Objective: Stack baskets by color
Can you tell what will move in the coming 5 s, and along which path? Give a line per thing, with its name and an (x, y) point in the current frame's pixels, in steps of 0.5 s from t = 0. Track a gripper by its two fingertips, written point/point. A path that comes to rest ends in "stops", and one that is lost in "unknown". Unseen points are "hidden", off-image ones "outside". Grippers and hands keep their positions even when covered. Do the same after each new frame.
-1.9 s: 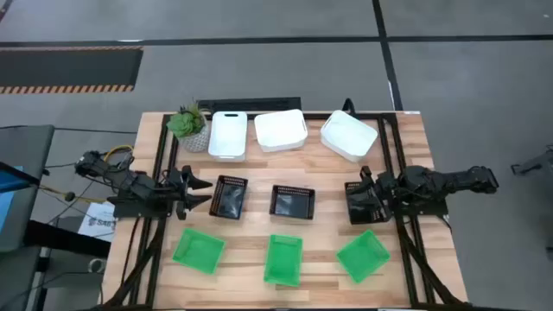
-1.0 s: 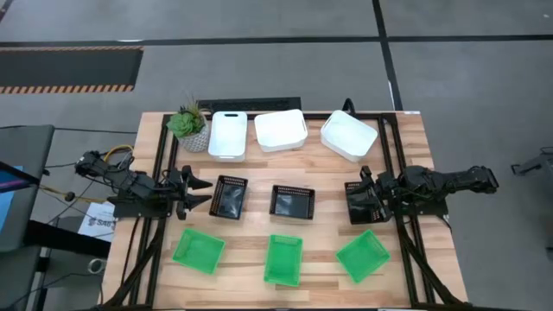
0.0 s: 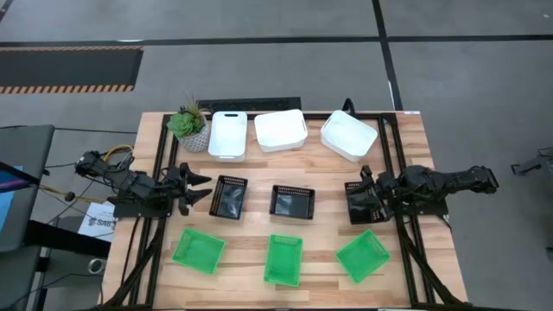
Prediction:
white plastic basket: (348, 136) (348, 136) (348, 136) (348, 136) (348, 136) (348, 136) (351, 134) (342, 115) (300, 100) (283, 117) (280, 127)
robot's left gripper: (211, 180)/(212, 190) (209, 172)/(211, 181) (209, 172)/(211, 180) (197, 159)/(195, 167) (199, 153)/(201, 162) (205, 158)/(208, 168) stops
robot's right gripper: (352, 204)/(347, 193) (360, 195)/(353, 186) (355, 175)/(351, 168) (367, 146)/(367, 138) (345, 136)/(352, 129) (337, 154)/(345, 146) (336, 151)/(337, 150) (336, 130)/(336, 130) (291, 121)/(291, 121) (283, 140)/(283, 140) (281, 147)/(281, 147)

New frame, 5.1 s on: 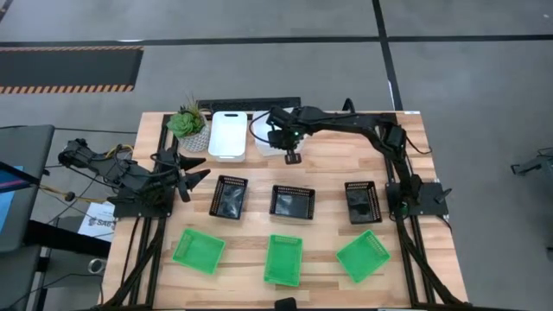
robot's right gripper: (282, 147)/(282, 147) (285, 147)/(285, 139) (271, 141)/(271, 128) (248, 161)/(246, 148) (241, 167)/(239, 154) (239, 169)/(237, 156) (240, 165)/(238, 152) (240, 164)/(239, 152) (234, 158)/(233, 145) (235, 161)/(234, 149) (237, 162)/(236, 150)

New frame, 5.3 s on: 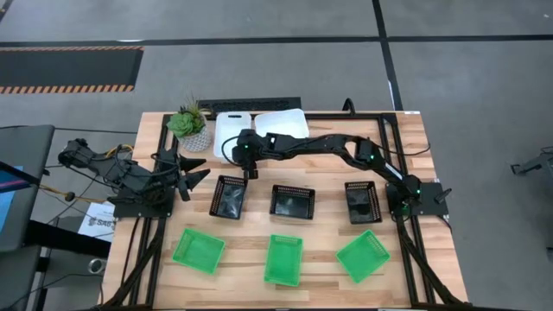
white plastic basket: (232, 136) (230, 124) (266, 100) (281, 114) (284, 121) (285, 124) (283, 128) stops
robot's right gripper: (237, 162)/(237, 151) (235, 153)/(235, 152) (246, 113)/(246, 113) (258, 127)/(258, 127) (260, 133)/(260, 133) (261, 135)/(261, 135) (258, 135)/(265, 132) (270, 128)/(278, 120) (315, 135)/(323, 126) (360, 177)/(370, 173) (342, 200)/(352, 197)

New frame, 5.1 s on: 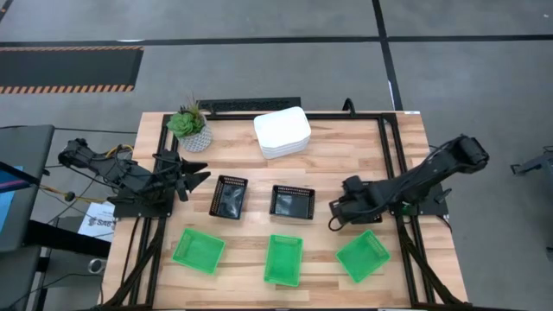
black mesh basket: (363, 202) (365, 198) (334, 168) (294, 190) (296, 196) (296, 196) (296, 196) (297, 193) (294, 177) stops
black mesh basket: (292, 202) (292, 202) (292, 202) (292, 202) (295, 201) (296, 198) (296, 198) (297, 194) (294, 179) stops
robot's right gripper: (342, 200)/(351, 197) (348, 198)/(349, 198) (320, 176)/(320, 175) (288, 206)/(288, 206) (292, 215)/(292, 215) (290, 210)/(290, 209) (290, 209)/(291, 208) (292, 205)/(292, 203) (289, 192)/(289, 186) (285, 191)/(286, 178) (260, 201)/(257, 187)

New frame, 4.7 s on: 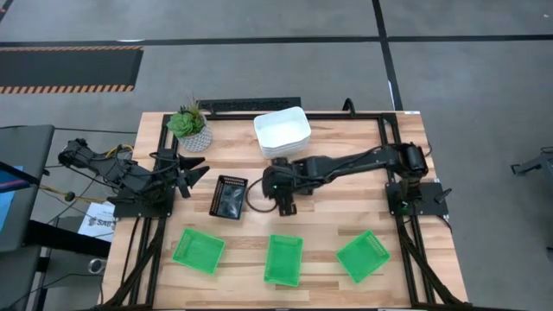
black mesh basket: (228, 197) (228, 197) (228, 197) (228, 197) (228, 197) (230, 195) (235, 187) (237, 188) (242, 188) (246, 184) (266, 176)
robot's right gripper: (273, 197)/(271, 184) (250, 200)/(246, 186) (242, 205)/(237, 192) (243, 212)/(236, 202) (245, 210)/(239, 200) (244, 206)/(240, 200) (239, 200)/(239, 199) (233, 188)/(233, 188) (238, 192)/(238, 192) (242, 186)/(242, 186) (262, 167)/(262, 167)

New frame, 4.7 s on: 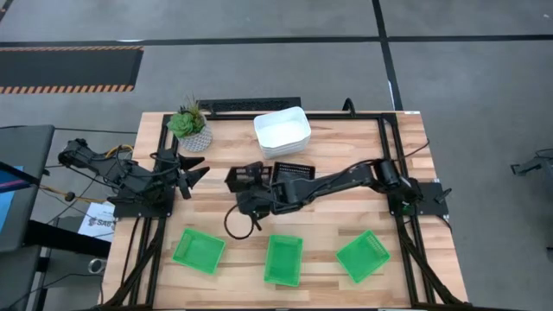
black mesh basket: (249, 180) (274, 175) (295, 172) (297, 175) stops
green mesh basket: (363, 256) (363, 256) (363, 256) (363, 256) (363, 256) (363, 256) (363, 256) (363, 256) (359, 256) (353, 258) (349, 258)
robot's right gripper: (245, 182)/(245, 182) (278, 164)/(278, 164) (290, 172)/(290, 172) (292, 176)/(292, 176) (290, 183)/(291, 180) (289, 196)/(291, 185) (349, 224)/(354, 214) (360, 249)/(361, 237) (353, 242)/(352, 230) (351, 248)/(351, 243) (337, 223)/(337, 223)

